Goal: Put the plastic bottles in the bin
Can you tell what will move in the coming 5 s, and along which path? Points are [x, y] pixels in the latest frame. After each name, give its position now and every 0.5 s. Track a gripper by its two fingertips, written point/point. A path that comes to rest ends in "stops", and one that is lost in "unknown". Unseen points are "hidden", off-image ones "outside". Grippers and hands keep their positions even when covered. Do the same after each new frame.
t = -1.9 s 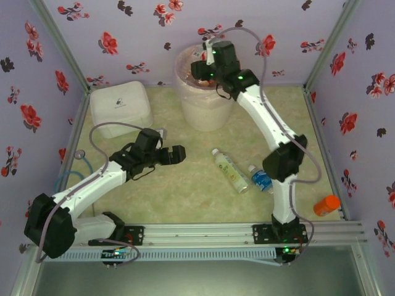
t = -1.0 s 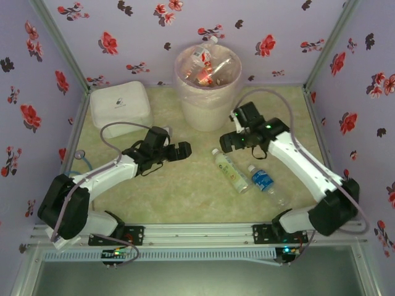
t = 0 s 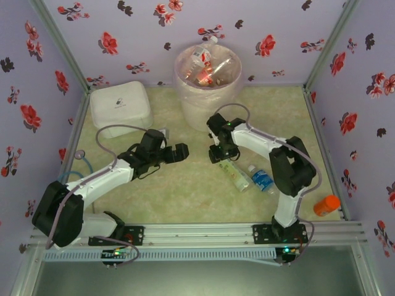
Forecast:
green-label plastic bottle: [233, 172] [239, 142] [238, 60] [218, 62] [218, 70] [223, 73] stops
robot's right gripper: [216, 160]/[225, 157] [225, 124]/[236, 122] [245, 40]/[254, 44] [226, 44]/[231, 49] [217, 52]/[229, 59] [242, 46]/[255, 49] [227, 59]/[235, 61] [245, 71]/[263, 74] [258, 136]/[283, 135] [246, 174]/[267, 166] [248, 181]/[263, 175]

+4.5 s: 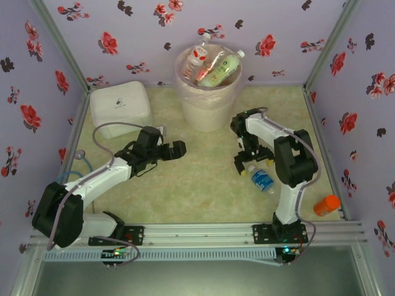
blue-label clear bottle: [268, 186] [267, 188] [252, 140] [237, 92] [221, 56] [206, 72] [210, 79] [209, 79] [206, 77] stops
robot's left gripper: [165, 151]/[183, 147] [163, 150]/[182, 146] [163, 149]/[182, 146] [162, 148]/[181, 144] [159, 150]/[177, 145] [157, 151]/[175, 147] [157, 152]/[176, 147] [157, 153]/[175, 148] [157, 153]/[175, 148] [159, 148]/[177, 143] [159, 146]/[178, 142]
robot's right gripper: [246, 174]/[267, 166] [248, 181]/[263, 175] [247, 158]/[258, 155] [243, 77]/[252, 79] [232, 36]/[236, 41] [212, 60]/[218, 62] [217, 53]/[232, 55] [217, 63]/[226, 64] [210, 58]/[219, 59] [222, 49]/[235, 50] [218, 68]/[225, 68]

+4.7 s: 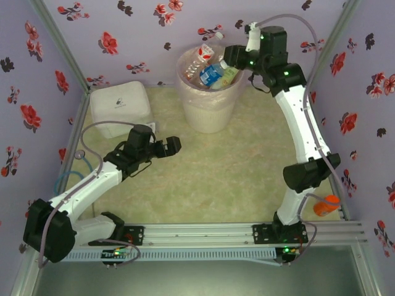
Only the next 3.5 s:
robot's left gripper: [159, 146]/[178, 142] [158, 145]/[177, 142] [130, 130]/[153, 126] [115, 145]/[138, 142] [115, 138]/[138, 138] [106, 141]/[129, 139] [105, 139]/[127, 136] [106, 138]/[127, 135]
robot's right gripper: [225, 52]/[235, 53] [216, 67]/[224, 67] [248, 81]/[273, 84] [262, 136]/[285, 139] [262, 140]/[285, 143] [263, 138]/[285, 142] [268, 136]/[289, 140] [269, 136]/[290, 141]

